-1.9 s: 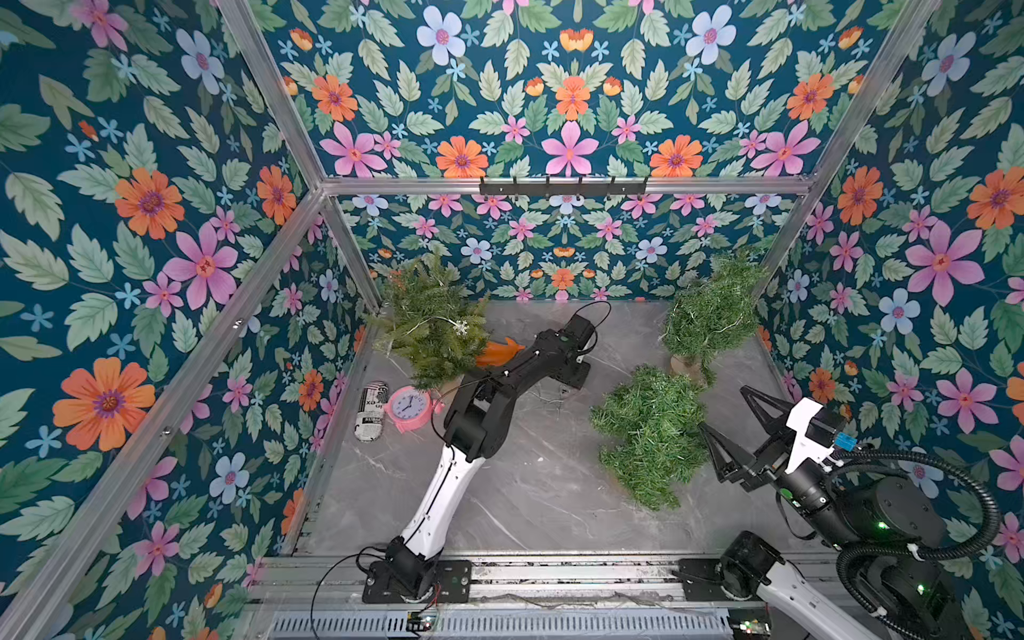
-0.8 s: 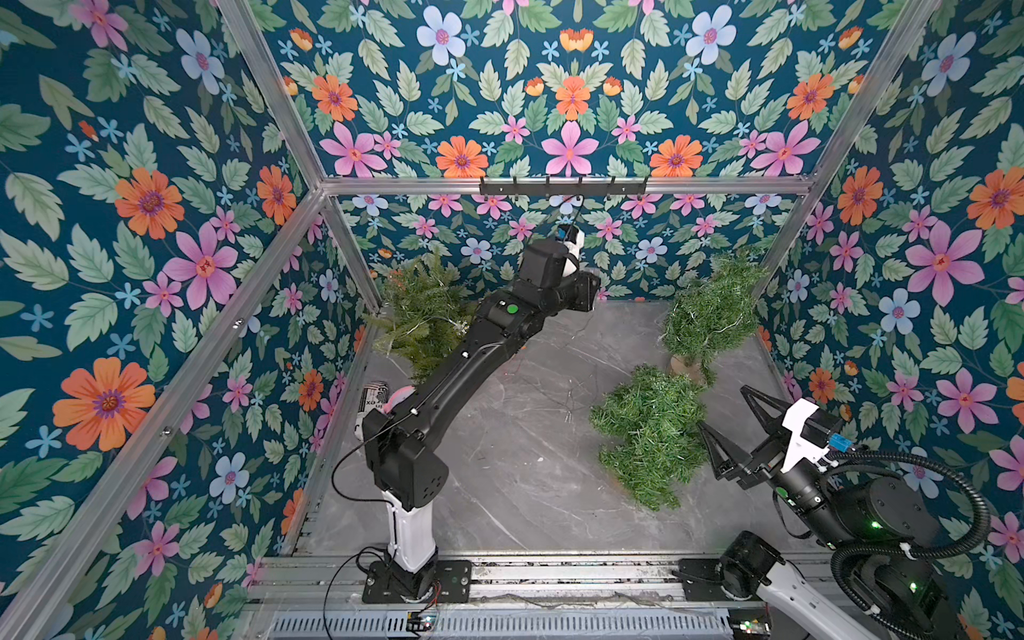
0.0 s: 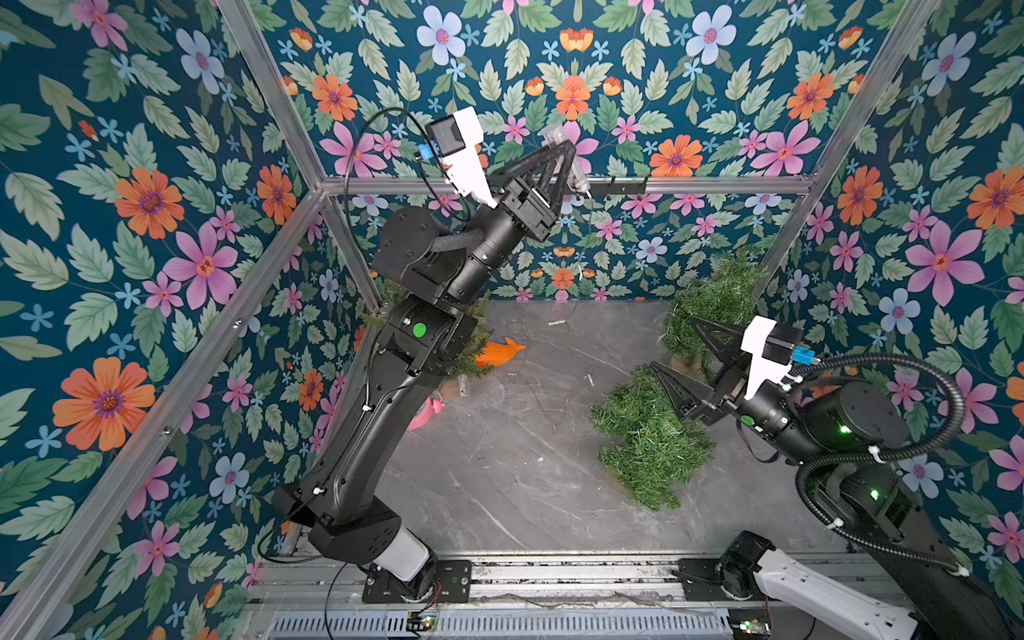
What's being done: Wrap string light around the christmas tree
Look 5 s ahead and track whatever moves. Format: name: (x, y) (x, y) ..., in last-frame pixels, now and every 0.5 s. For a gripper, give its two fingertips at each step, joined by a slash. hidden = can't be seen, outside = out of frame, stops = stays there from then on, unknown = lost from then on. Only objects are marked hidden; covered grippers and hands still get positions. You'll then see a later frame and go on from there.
string light with battery box: (566, 307) (573, 285) (554, 259) (524, 274) (512, 291) (541, 266) (573, 240) (582, 250) (595, 269) (581, 355) (600, 394)
robot's left gripper: (557, 145)/(569, 144) (537, 117)/(546, 114) (497, 101)/(503, 99) (413, 120)/(411, 123) (332, 208)/(323, 217) (327, 284)/(322, 291) (405, 364)/(415, 361) (406, 391)/(417, 386) (408, 418)/(418, 413) (384, 420)/(393, 415) (355, 413)/(364, 406)
robot's right gripper: (650, 361)/(684, 320) (576, 342)/(600, 297) (527, 328)/(557, 289) (521, 294)/(545, 276) (556, 235)/(581, 225) (591, 186)/(615, 179) (630, 138)/(652, 134) (654, 145)/(675, 142) (696, 137)/(712, 137) (735, 156)/(736, 156) (665, 262)/(665, 261)

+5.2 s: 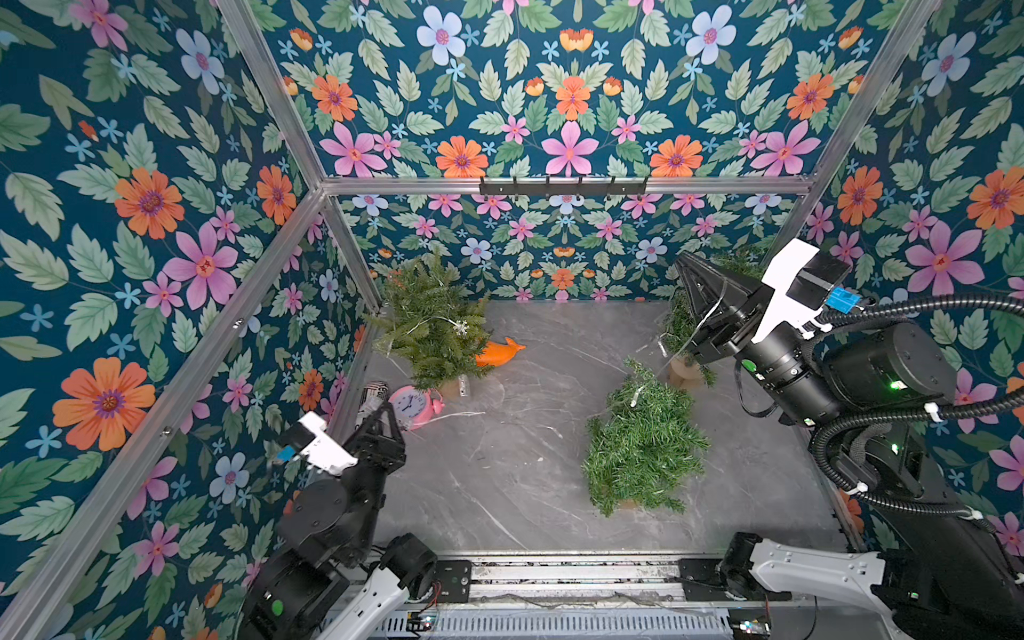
string light with battery box: (616, 397) (599, 410) (578, 411) (572, 405) (565, 400) (565, 400) (565, 400) (568, 381) (571, 361) (575, 340) (581, 318)
robot's left gripper: (384, 411)/(394, 404) (468, 438)/(479, 434) (478, 458)/(488, 454) (462, 462)/(479, 450) (469, 393)/(493, 388) (546, 330)/(565, 348) (569, 338)/(582, 353) (569, 340)/(569, 340) (559, 349)/(559, 349) (545, 361)/(545, 361) (531, 366)/(531, 366)
robot's right gripper: (677, 255)/(677, 255) (635, 256)/(635, 256) (592, 278)/(592, 278) (574, 294)/(574, 294) (564, 298)/(564, 297) (566, 291)/(566, 291) (565, 286)/(565, 286) (562, 284)/(575, 273) (602, 236)/(625, 228) (673, 200)/(695, 198) (723, 183)/(743, 184)

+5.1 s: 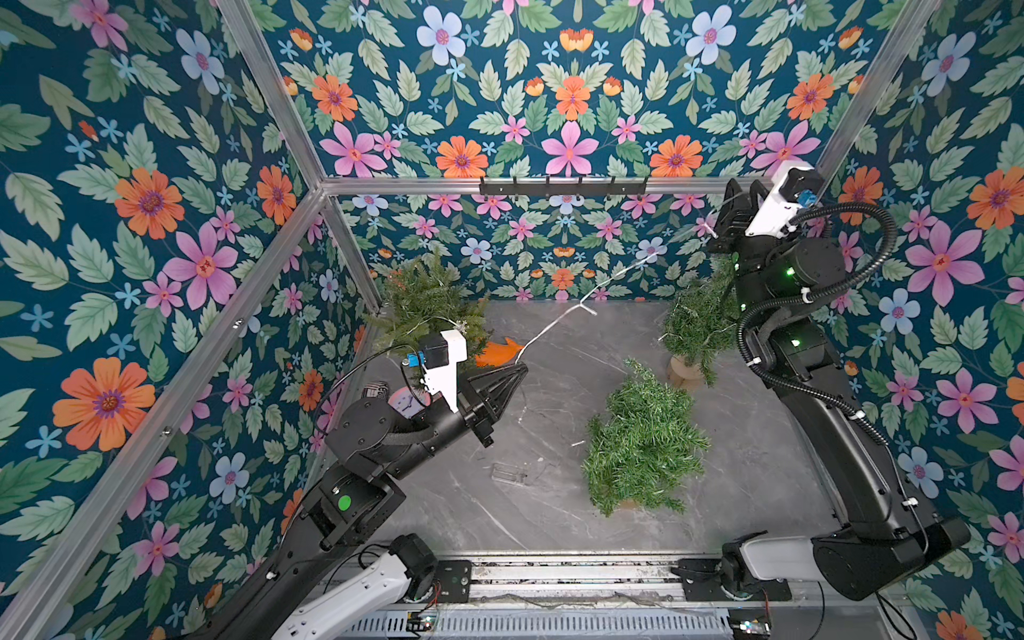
string light with battery box: (582, 314) (584, 333) (584, 356) (584, 377) (575, 396) (563, 403) (561, 393) (580, 381) (600, 369) (616, 362) (629, 357)
robot's left gripper: (527, 367)/(527, 367) (514, 372)/(514, 372) (519, 371)/(519, 371) (503, 373)/(503, 373) (480, 366)/(480, 366) (471, 355)/(471, 355) (493, 321)/(493, 321) (561, 288)/(561, 288) (600, 272)/(600, 272) (628, 259)/(628, 259) (653, 249)/(653, 249)
robot's right gripper: (733, 181)/(753, 182) (745, 199)/(745, 199) (728, 284)/(728, 284) (725, 336)/(726, 336) (664, 373)/(664, 372) (622, 414)/(624, 396) (632, 393)/(646, 354) (658, 278)/(688, 261) (636, 276)/(657, 264) (636, 278)/(654, 271) (672, 269)/(672, 269)

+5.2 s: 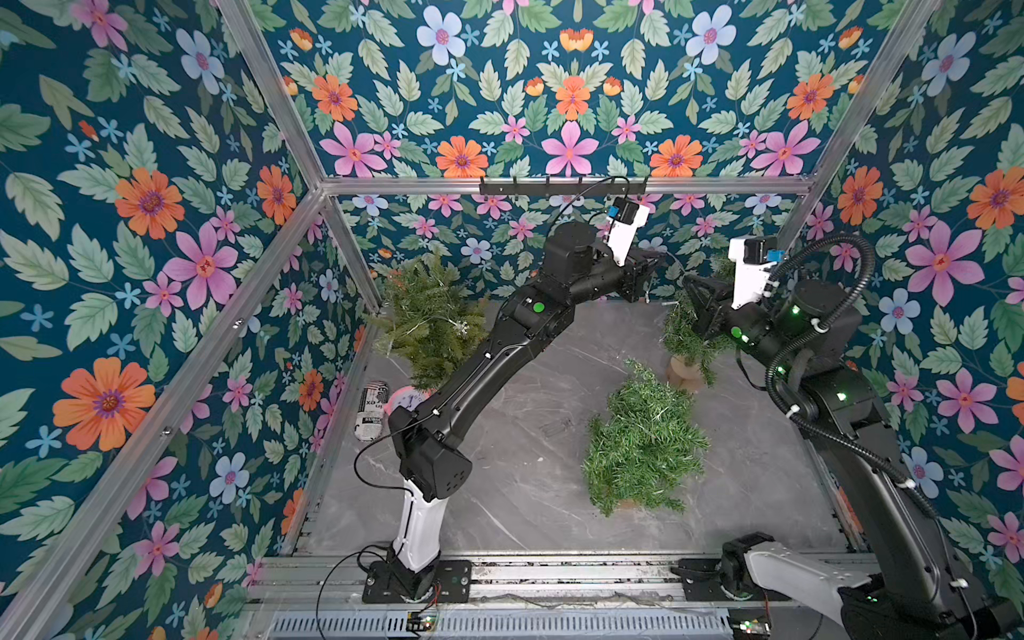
string light with battery box: (634, 355) (645, 355) (656, 355) (666, 355) stops
robot's left gripper: (665, 255)/(665, 255) (703, 284)/(703, 284) (706, 296)/(706, 296) (701, 291)/(701, 291) (696, 289)/(696, 289) (696, 286)/(696, 286) (697, 285)/(697, 285) (697, 285)/(697, 285) (698, 285)/(698, 285) (693, 292)/(693, 292) (691, 298)/(691, 298)
robot's right gripper: (686, 279)/(686, 279) (699, 321)/(699, 321) (696, 376)/(721, 353) (706, 339)/(744, 328) (747, 295)/(780, 298) (727, 305)/(755, 299) (669, 336)/(691, 313) (656, 346)/(673, 319) (651, 321)/(667, 309) (686, 297)/(686, 297) (732, 312)/(732, 312)

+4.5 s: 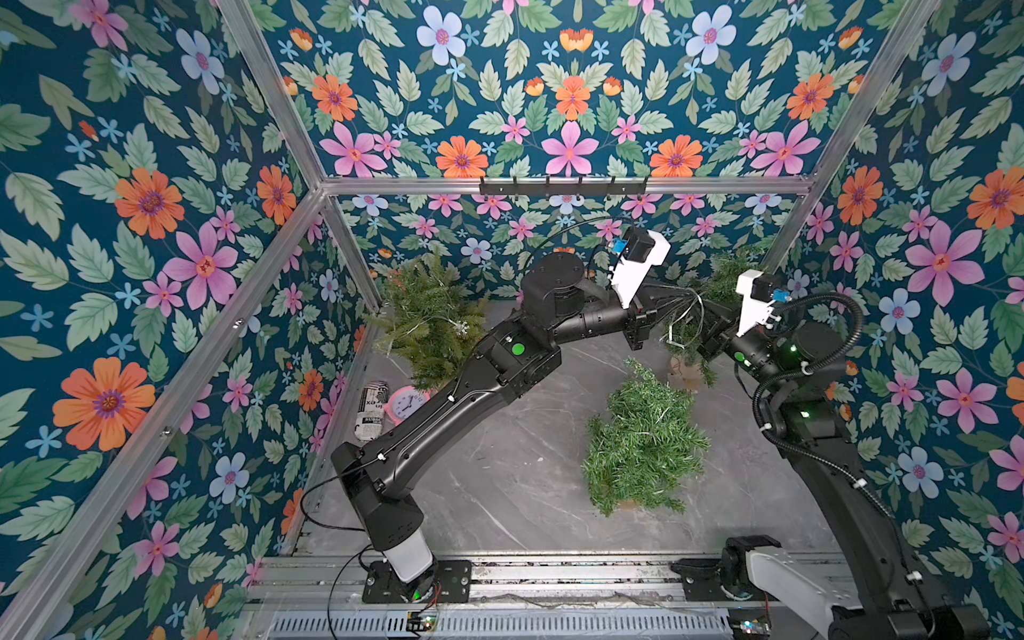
string light with battery box: (664, 352) (670, 357) (675, 366) (681, 378) (686, 392) (691, 401) (688, 409) stops
robot's left gripper: (692, 293)/(692, 293) (691, 298)/(691, 298) (674, 290)/(690, 309) (642, 282)/(678, 321) (637, 288)/(663, 317) (587, 299)/(614, 320) (556, 340)/(575, 353) (588, 398)/(605, 422) (655, 474)/(669, 516) (685, 467)/(705, 504) (691, 474)/(700, 489)
robot's right gripper: (689, 296)/(689, 296) (735, 314)/(735, 314) (749, 349)/(749, 349) (760, 373)/(760, 373) (768, 386)/(768, 386) (762, 425)/(762, 425) (735, 424)/(735, 424) (727, 408)/(727, 408) stops

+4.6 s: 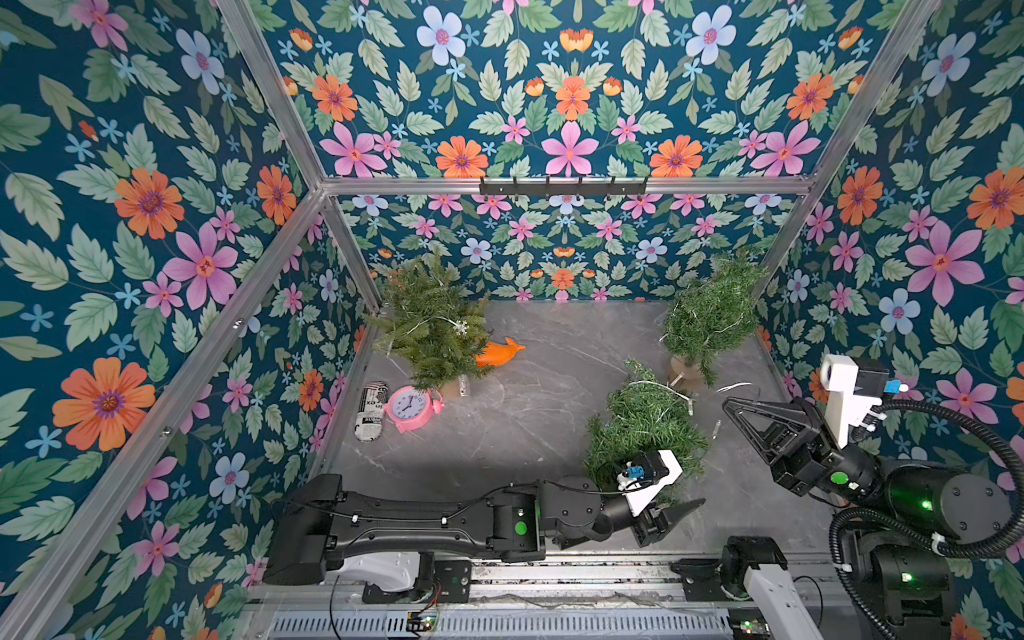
string light with battery box: (685, 410) (686, 412) (688, 414) (694, 423) (683, 431) (655, 435) (637, 431) (637, 424) (640, 421) stops
robot's left gripper: (683, 464)/(703, 498) (695, 481)/(699, 487) (683, 496)/(683, 496) (665, 499)/(665, 499) (635, 500)/(635, 500) (588, 475)/(588, 475) (529, 404)/(529, 404) (558, 378)/(558, 378) (585, 363)/(585, 363) (613, 359)/(613, 359) (636, 356)/(636, 356)
robot's right gripper: (728, 400)/(728, 400) (731, 401)/(731, 401) (729, 405)/(729, 404) (760, 401)/(760, 401) (778, 455)/(783, 451) (752, 473)/(764, 463) (757, 447)/(771, 442) (731, 402)/(748, 405) (701, 390)/(720, 394) (685, 387)/(704, 388) (676, 396)/(696, 395)

